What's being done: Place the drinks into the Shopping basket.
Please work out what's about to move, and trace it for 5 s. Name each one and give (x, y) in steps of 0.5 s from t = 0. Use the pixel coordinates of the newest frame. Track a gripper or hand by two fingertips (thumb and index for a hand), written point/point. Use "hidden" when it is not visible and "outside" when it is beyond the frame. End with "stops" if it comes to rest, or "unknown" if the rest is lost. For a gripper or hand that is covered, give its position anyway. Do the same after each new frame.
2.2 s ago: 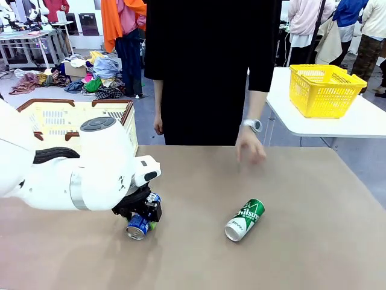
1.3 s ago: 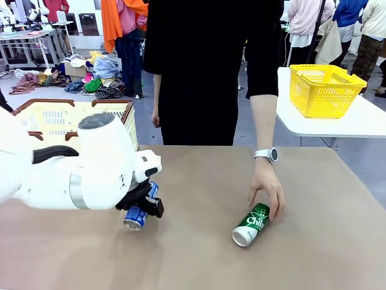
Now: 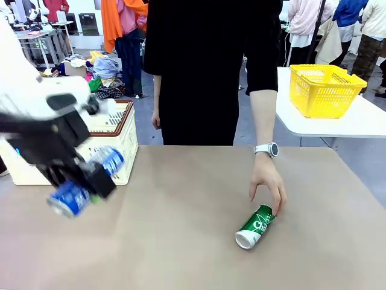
blue drink can: (86, 181) (27, 92) (30, 98) (36, 104) (46, 111) (55, 127) (63, 144) (69, 156) (72, 161) (75, 165) (75, 167)
hand on the left: (159, 127)/(157, 129) (159, 127)/(157, 130) (163, 132)/(161, 134) (166, 132)/(163, 136) (165, 130)/(163, 133) (164, 130)/(162, 133) (163, 130)/(162, 133) (162, 131)/(161, 134) (163, 133)/(161, 136) (163, 135)/(161, 138) (163, 137)/(161, 140)
hand on the right: (251, 201)/(274, 215) (250, 194)/(276, 206) (231, 135)/(236, 139) (241, 135)/(244, 140) (237, 137)/(240, 141) (234, 135)/(236, 140) (231, 134)/(233, 138) (229, 134)/(231, 139) (230, 136)/(232, 141) (231, 138)/(234, 143) (232, 139)/(235, 145)
robot's left gripper: (105, 210)/(96, 207) (52, 113)/(43, 116) (47, 114)/(38, 117) (49, 115)/(40, 118) (67, 121)/(59, 122) (73, 137)/(65, 138) (74, 150)/(67, 151) (77, 154)/(69, 155) (82, 152)/(64, 154) (81, 142)/(58, 144) (40, 104)/(21, 112)

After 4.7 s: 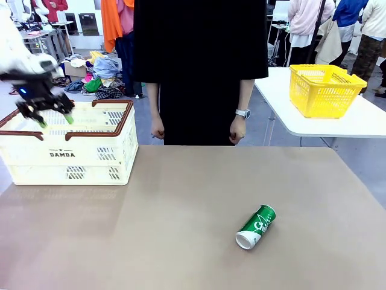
hand on the right: (231, 138)/(234, 144) (233, 140)/(236, 145) (232, 140)/(235, 145) (232, 140)/(234, 146) (232, 141)/(235, 146) (233, 139)/(235, 144) (232, 134)/(234, 139) (232, 129)/(234, 134) (234, 132)/(236, 137) stops
robot's left gripper: (72, 125)/(47, 128) outside outside outside outside outside outside (9, 93)/(15, 122) (135, 163)/(122, 180) (155, 182)/(138, 195) (168, 190)/(149, 200)

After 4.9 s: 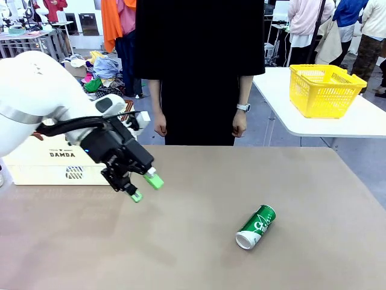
green and white drink can: (256, 227) (256, 227) (256, 227) (256, 227) (256, 227) (256, 227) (255, 226) (242, 203) (202, 152) (126, 135) (81, 125)
hand on the left: (165, 133)/(163, 136) (165, 134)/(163, 138) (164, 135)/(163, 139) (164, 136)/(162, 139) (165, 138)/(163, 141) (165, 139)/(163, 142) (165, 141)/(163, 144) (165, 141)/(163, 144) (166, 141)/(164, 144) (166, 138)/(164, 142) (165, 135)/(163, 138)
hand on the right: (233, 132)/(236, 137) (235, 133)/(236, 138) (235, 134)/(238, 139) (236, 135)/(239, 140) (237, 136)/(239, 141) (238, 138)/(240, 142) (238, 139)/(240, 144) (239, 139)/(241, 144) (239, 139)/(241, 144) (237, 138)/(238, 143) (233, 135)/(235, 140)
robot's left gripper: (158, 187)/(141, 198) (253, 187)/(219, 188) (275, 210)/(240, 201) (286, 223)/(252, 211) (281, 225)/(249, 211) (275, 233)/(246, 217) (268, 232)/(248, 221) (266, 221)/(249, 212) (214, 140)/(198, 134) (114, 102)/(97, 103) (93, 125)/(76, 131)

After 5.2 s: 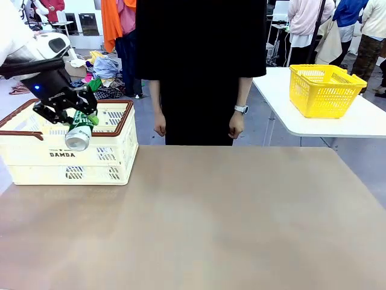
green and white drink can: (81, 126) (75, 120) (70, 115) (65, 111) (71, 126) (78, 137) (86, 155) (92, 163) (97, 165) stops
robot's left gripper: (96, 124)/(79, 129) (93, 120)/(76, 125) (74, 98)/(58, 102) (75, 110)/(59, 114) (81, 129)/(65, 133) (90, 139)/(75, 143) (95, 138)/(75, 142) (96, 132)/(71, 138) (79, 73)/(53, 84) outside outside

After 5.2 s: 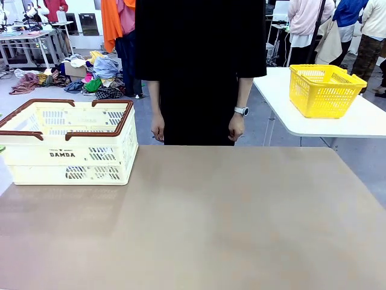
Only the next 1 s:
hand on the left: (162, 138)/(160, 141) (136, 116)/(132, 117) (116, 98)/(110, 97)
robot's left gripper: outside/(5, 148) outside outside

